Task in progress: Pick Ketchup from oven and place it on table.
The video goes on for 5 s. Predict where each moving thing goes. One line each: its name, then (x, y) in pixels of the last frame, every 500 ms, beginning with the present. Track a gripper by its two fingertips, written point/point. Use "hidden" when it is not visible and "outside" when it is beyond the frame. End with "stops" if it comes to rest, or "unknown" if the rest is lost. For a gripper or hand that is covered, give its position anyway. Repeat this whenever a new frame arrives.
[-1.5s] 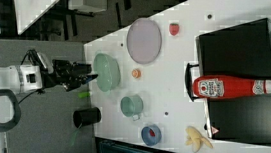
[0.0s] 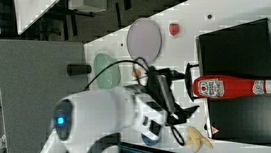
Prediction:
red ketchup bottle: (232, 87) (232, 87) (232, 91) (196, 80) (116, 50) (137, 75) (159, 76) (171, 79) (178, 85) stops
black two-finger gripper: (186, 76)/(199, 106) (208, 76)/(216, 102) (206, 79)/(213, 102) (173, 71)/(181, 90) (104, 50)/(113, 64) (127, 77)/(136, 86) (149, 75)/(157, 86) (153, 74)/(161, 86) (144, 72)/(153, 87) (82, 76)/(94, 95) (89, 77)/(99, 97)

